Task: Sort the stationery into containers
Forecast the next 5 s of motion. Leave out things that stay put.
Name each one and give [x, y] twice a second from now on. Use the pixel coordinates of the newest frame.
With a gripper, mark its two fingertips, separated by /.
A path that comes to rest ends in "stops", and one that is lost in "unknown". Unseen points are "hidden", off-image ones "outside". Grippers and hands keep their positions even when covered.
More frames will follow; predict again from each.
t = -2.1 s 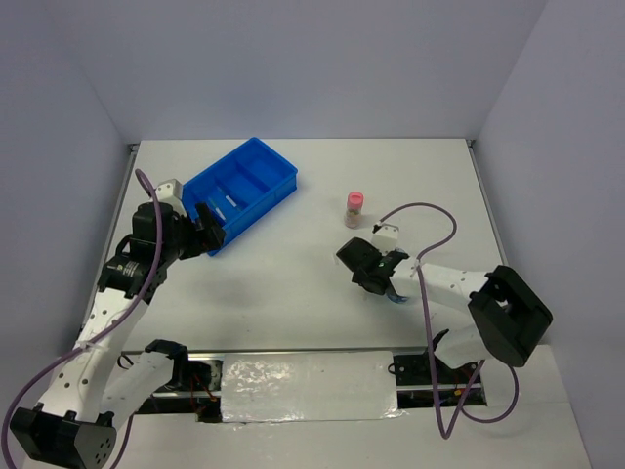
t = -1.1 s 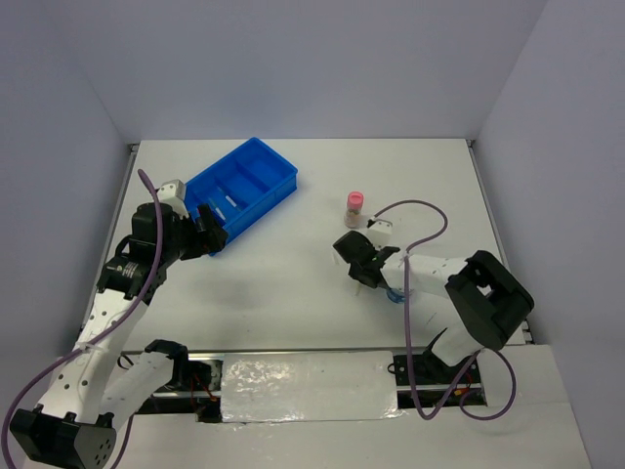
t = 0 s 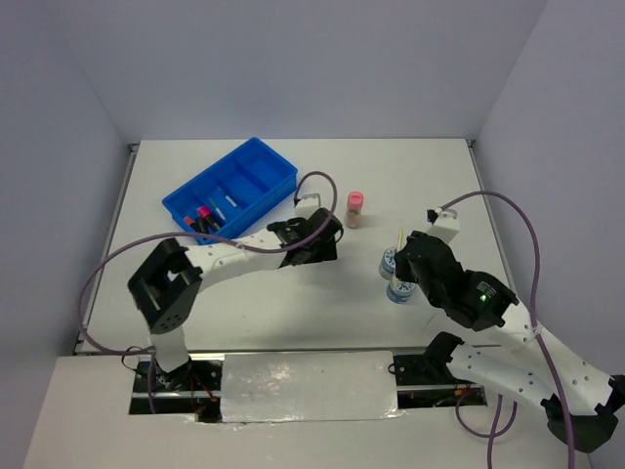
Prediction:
thin yellow pen: [397, 254] [407, 262] [407, 266] [395, 271] [333, 295] [301, 291] [299, 287] [298, 283] [298, 280] [298, 277] [295, 270]
robot's left gripper: [303, 254]/[329, 250] [325, 252]/[346, 249] [325, 256]/[337, 255] [327, 260]/[327, 260] [297, 231]/[297, 231] [278, 233]/[278, 233] [278, 233]/[278, 233] [281, 235]/[281, 235] [282, 236]/[282, 236] [287, 238]/[287, 238] [287, 236]/[289, 236]
robot's right gripper: [397, 254]/[399, 254] [406, 260]/[409, 260] [404, 263]/[407, 263] [394, 266]/[397, 267] [330, 294]/[332, 293] [300, 293]/[302, 291] [297, 287]/[298, 286] [297, 283]/[299, 281] [297, 281]/[299, 279] [298, 277]/[300, 275] [297, 268]/[299, 266]

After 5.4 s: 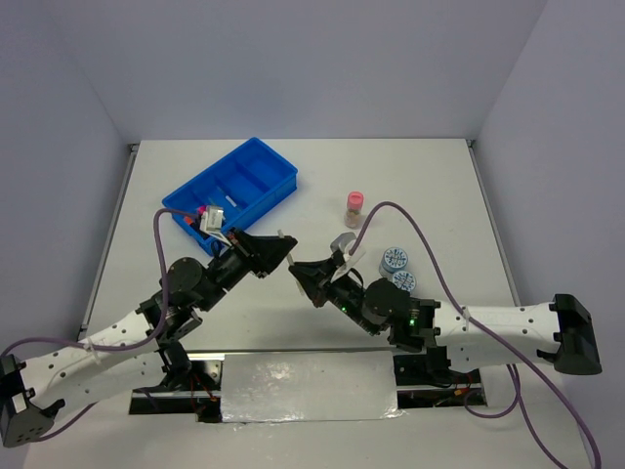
thin yellow pen: [292, 264] [295, 265] [299, 271] [300, 271] [299, 271] [300, 269] [299, 256] [284, 237] [276, 248] [275, 247] [265, 232]
clear pen cap: [282, 235] [286, 237] [290, 244] [292, 243] hidden [292, 244] hidden hidden hidden hidden [252, 208]
robot's left gripper: [292, 238]/[295, 238] [295, 238]/[297, 239] [302, 247]/[304, 250] [299, 238]/[313, 263] [289, 217]/[306, 233] [301, 229]/[303, 231] [299, 220]/[300, 221] [284, 204]/[285, 204] [269, 211]/[279, 214] [268, 225]/[285, 230] [275, 222]/[277, 222]
robot's right gripper: [291, 264]/[293, 262] [292, 265]/[294, 262] [285, 269]/[286, 268] [284, 271]/[286, 268] [285, 270]/[287, 268] [287, 269]/[289, 266] [287, 255]/[290, 252] [275, 237]/[278, 234] [264, 249]/[266, 246] [264, 246]/[267, 243] [259, 255]/[284, 231]

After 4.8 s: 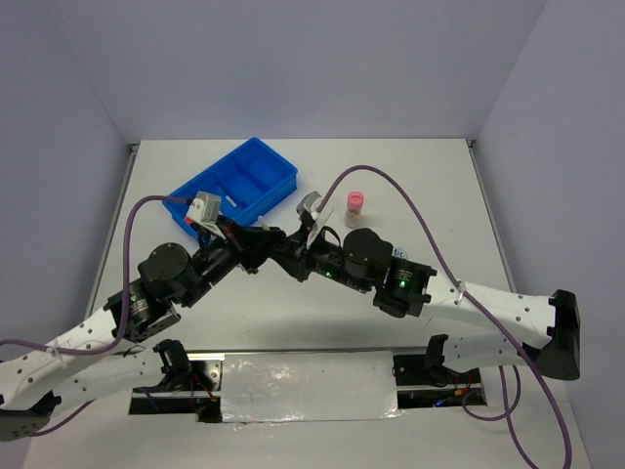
thin yellow pen: [275, 245] [248, 216] [226, 194] [225, 191] [221, 201] [218, 208] stops
clear pen cap: [263, 222] [248, 203] hidden hidden hidden [207, 199] stops
robot's left gripper: [283, 230]/[284, 231] [231, 201]/[234, 199] [212, 179]/[214, 178] [214, 177]/[216, 175] [206, 194]/[225, 175] [199, 167]/[225, 146] [277, 206]/[308, 210] [327, 208]/[356, 218] [290, 196]/[324, 197] [261, 225]/[294, 229] [272, 235]/[303, 244]
robot's right gripper: [264, 248]/[266, 245] [299, 247]/[327, 229] [333, 252]/[364, 239] [323, 261]/[353, 244] [320, 260]/[350, 242] [348, 241]/[381, 237] [372, 253]/[405, 256] [380, 255]/[412, 257] [354, 235]/[385, 234] [339, 201]/[364, 198] [339, 202]/[354, 200]

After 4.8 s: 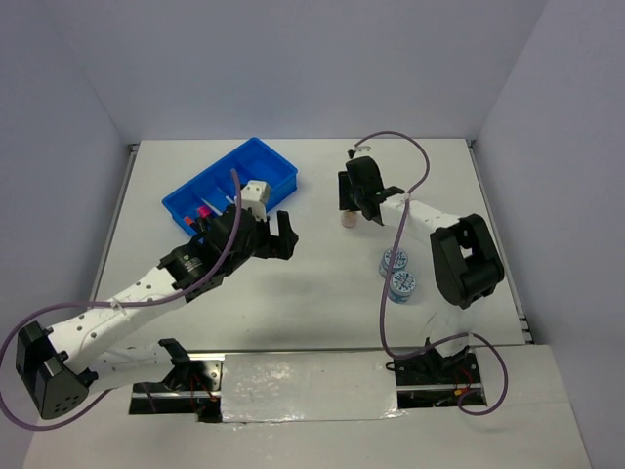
pink-capped tube: [351, 211] [344, 220] [341, 232] [338, 243] [337, 238] [304, 206] [247, 175] [245, 177] [248, 183] stops
robot's left gripper: [263, 230]/[297, 236] [283, 240]/[310, 261] [314, 228]/[334, 255] [324, 246]/[335, 268] [326, 245]/[338, 262] [297, 213]/[314, 220] [236, 172]/[252, 159] [238, 180]/[250, 166] [240, 190]/[256, 172] [230, 170]/[253, 148] [285, 185]/[318, 188]
robot's right gripper: [344, 199]/[360, 198] [333, 201]/[347, 200] [329, 234]/[338, 230] [325, 235]/[332, 231] [322, 231]/[331, 226] [382, 185]/[400, 197] [388, 185]/[409, 196] [383, 190]/[404, 199] [380, 193]/[400, 201] [373, 198]/[397, 205] [401, 212]/[432, 224]

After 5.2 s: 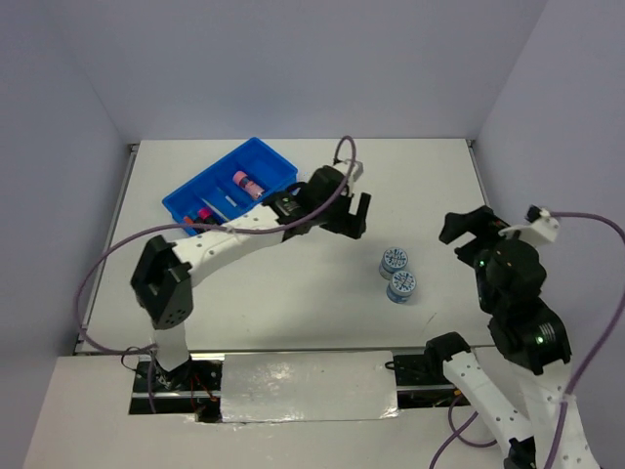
blue jar with patterned lid: [393, 263] [393, 263] [393, 263] [391, 261] [341, 210] [275, 142] [260, 145] [256, 154] [256, 157] stops
robot's left gripper: [334, 217]/[364, 228] [383, 249]/[411, 267] [380, 245]/[408, 262] [382, 248]/[403, 262] [340, 225]/[363, 233] [256, 127]/[282, 125] [241, 146]/[264, 145] [240, 151]/[267, 149] [270, 126]/[302, 129] [363, 253]/[385, 278] [390, 271]/[410, 297]
robot's right gripper: [448, 211]/[478, 230] [462, 225]/[493, 244] [452, 233]/[482, 248] [446, 234]/[477, 248] [441, 234]/[472, 246] [420, 231]/[450, 242] [402, 227]/[432, 235] [395, 221]/[424, 228] [401, 219]/[431, 226] [450, 218]/[483, 227] [448, 229]/[480, 237]

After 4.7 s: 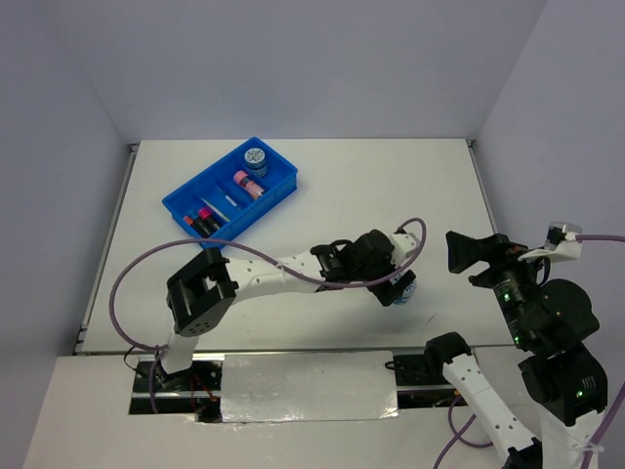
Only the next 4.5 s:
blue jar with patterned lid: [400, 287] hidden [389, 273] [359, 239] [301, 164] [276, 155] [273, 168] [274, 177] stops
robot's left gripper: [381, 268]/[401, 294] [393, 267]/[414, 293] [399, 266]/[415, 286] [357, 224]/[377, 239] [287, 137]/[312, 142] [260, 142]/[283, 144] [259, 154]/[285, 157] [246, 144]/[278, 143] [147, 196]/[187, 181] [104, 257]/[147, 238]
robot's right gripper: [449, 227]/[481, 235] [447, 230]/[480, 238] [445, 231]/[478, 238] [441, 231]/[474, 238] [428, 228]/[460, 234] [409, 221]/[441, 227] [405, 220]/[436, 224] [405, 220]/[437, 224] [423, 224]/[460, 226] [446, 243]/[489, 241]

